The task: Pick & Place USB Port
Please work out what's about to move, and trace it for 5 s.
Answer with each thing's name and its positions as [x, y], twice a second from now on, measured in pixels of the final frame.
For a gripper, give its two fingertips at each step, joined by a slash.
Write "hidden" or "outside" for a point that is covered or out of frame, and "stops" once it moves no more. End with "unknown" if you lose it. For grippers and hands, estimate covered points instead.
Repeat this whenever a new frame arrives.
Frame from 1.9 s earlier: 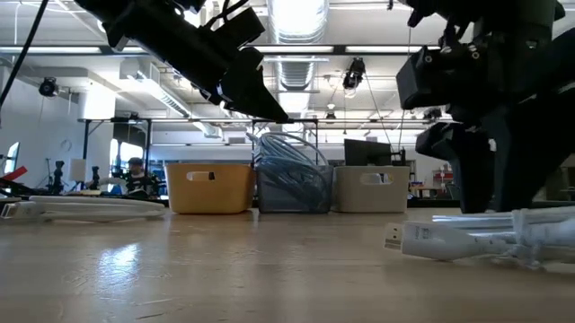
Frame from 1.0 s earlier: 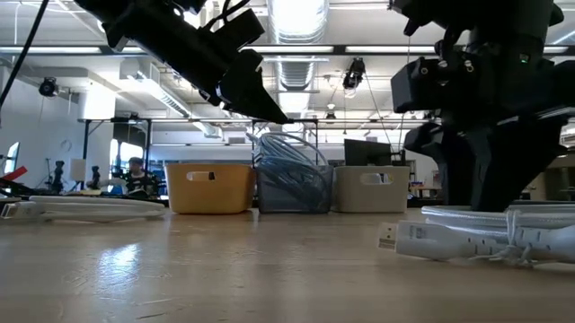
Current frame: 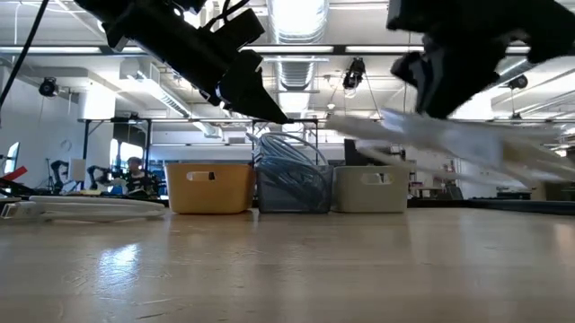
coiled white USB cable: [463, 148] [377, 120] [360, 138] [349, 158] [361, 179] stops
coiled white USB cable: [88, 209] [88, 209] [88, 209] [88, 209] [88, 209] [88, 209] [87, 209] [84, 210] [81, 210] [61, 210] [66, 210]
robot's left gripper: [274, 119]/[281, 120] [274, 119]/[281, 120] [274, 120]/[280, 122] [273, 121]/[280, 124] [272, 123]/[279, 126] [272, 123]/[279, 126] [263, 131]/[269, 135] [205, 160]/[211, 161] [145, 206]/[154, 206] [132, 220]/[142, 219] [130, 193]/[140, 193]
robot's right gripper: [419, 134]/[419, 134] [374, 102]/[374, 102] [351, 106]/[351, 106] [347, 147]/[347, 147] [349, 172]/[349, 172] [349, 170]/[350, 169] [347, 149]/[348, 149] [348, 132]/[348, 134] [343, 126]/[342, 129] stops

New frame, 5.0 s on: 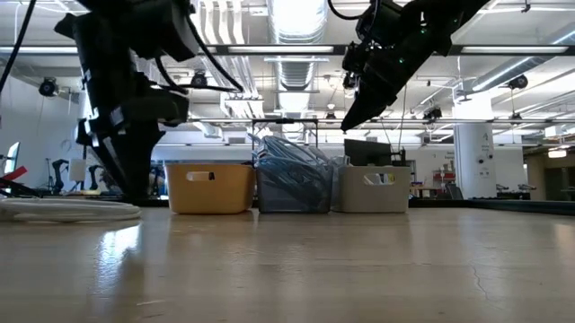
coiled white USB cable: [66, 210] [66, 210] [144, 191] [210, 152] [259, 117] [273, 114] [288, 111] [312, 121] [352, 134] [367, 100] [364, 117]
robot's left gripper: [130, 193]/[140, 193] [94, 216]/[106, 220] [157, 197]/[158, 197] [221, 138]/[221, 135] [272, 67]/[271, 60] [285, 45]/[284, 38] [285, 50]/[285, 44] [283, 69]/[282, 55] [278, 86]/[278, 71] stops
robot's right gripper: [343, 126]/[342, 129] [343, 126]/[342, 129] [342, 124]/[340, 127] [329, 73]/[316, 73] [323, 48]/[308, 48] [309, 66]/[295, 62] [310, 83]/[310, 83] [323, 98]/[323, 98] [360, 121]/[360, 121] [373, 77]/[372, 77] [372, 98]/[372, 98]

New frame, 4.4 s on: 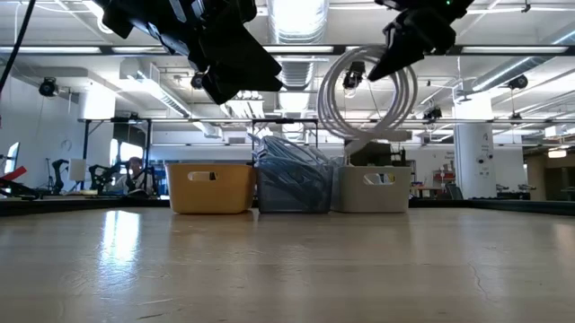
coiled white USB cable: [367, 97] [365, 113] [362, 130] [359, 146] [361, 159] [361, 173] [361, 178] stops
robot's left gripper: [277, 87]/[277, 72] [277, 87]/[277, 72] [277, 87]/[277, 73] [277, 87]/[277, 73] [277, 88]/[276, 73] [276, 89]/[275, 75] [275, 91]/[274, 77] [260, 33]/[258, 18] [202, 35]/[200, 26] [174, 45]/[170, 36] [162, 47]/[157, 39]
robot's right gripper: [370, 81]/[370, 81] [376, 91]/[376, 91] [369, 135]/[370, 135] [358, 137]/[359, 137] [361, 154]/[361, 154] [356, 157]/[361, 155] [336, 132]/[342, 131] [338, 93]/[341, 93] [382, 37]/[379, 41] [423, 14]/[416, 20] [453, 17]/[445, 24]

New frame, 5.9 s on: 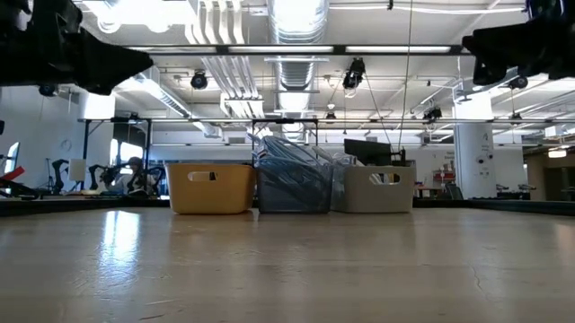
robot's left gripper: [154, 71]/[151, 67] [152, 101]/[149, 98] [151, 107]/[148, 104] stops
robot's right gripper: [471, 38]/[463, 42] [466, 51]/[459, 55] stops

